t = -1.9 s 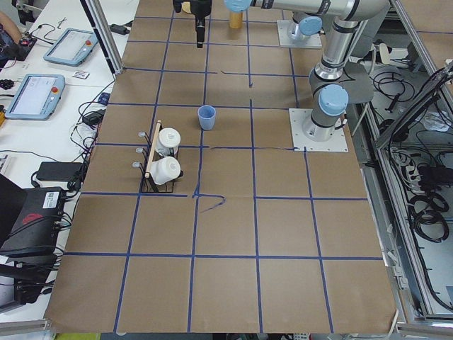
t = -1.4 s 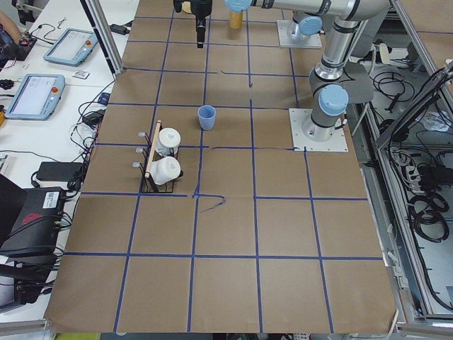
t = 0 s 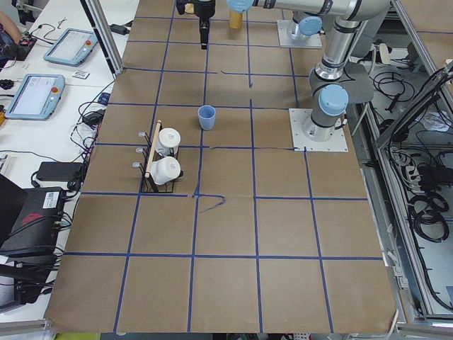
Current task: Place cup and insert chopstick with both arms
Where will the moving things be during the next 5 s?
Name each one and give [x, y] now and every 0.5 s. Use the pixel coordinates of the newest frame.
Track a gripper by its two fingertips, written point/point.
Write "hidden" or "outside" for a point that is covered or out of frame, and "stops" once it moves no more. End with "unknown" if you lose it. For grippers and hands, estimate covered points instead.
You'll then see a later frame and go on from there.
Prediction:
light blue cup: [207, 118] [207, 118] [207, 118] [207, 118] [207, 118] [207, 118] [206, 118] [206, 119] [206, 105] [205, 86] [197, 72]
robot's left gripper: [205, 50]/[205, 35] [206, 50]/[205, 35] [205, 53]/[205, 39] [210, 64]/[210, 51] [206, 89]/[205, 76] [204, 108]/[205, 95] [208, 115]/[208, 104] [208, 113]/[208, 111] [204, 103]/[203, 103] [203, 81]/[202, 81] [191, 58]/[190, 58]
robot's right gripper: outside outside outside outside outside outside [247, 1]/outside [248, 2]/outside [251, 1]/outside outside outside

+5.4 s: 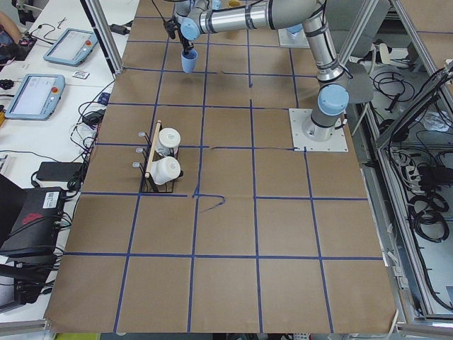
robot's left gripper: [186, 56]/[186, 55] [189, 59]/[189, 58] [188, 58]/[184, 50] [184, 55]/[179, 43] [202, 62]/[199, 49] [219, 68]/[216, 54] stops
robot's right gripper: outside outside outside outside outside [211, 7]/[211, 6] [216, 21]/[216, 20] [216, 30]/[217, 30] [215, 37]/[215, 36] [211, 41]/[212, 40] [209, 43]/[210, 41]

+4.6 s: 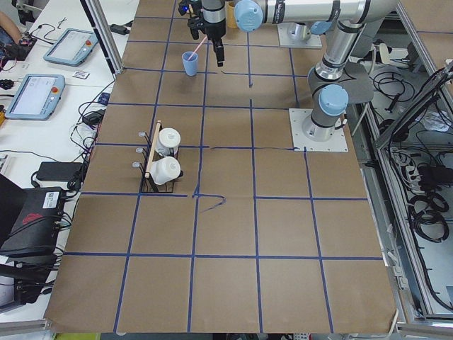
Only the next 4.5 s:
robot's right gripper: [211, 42]/[212, 41] [208, 43]/[209, 40] [195, 24]/[199, 17] outside outside outside outside stops

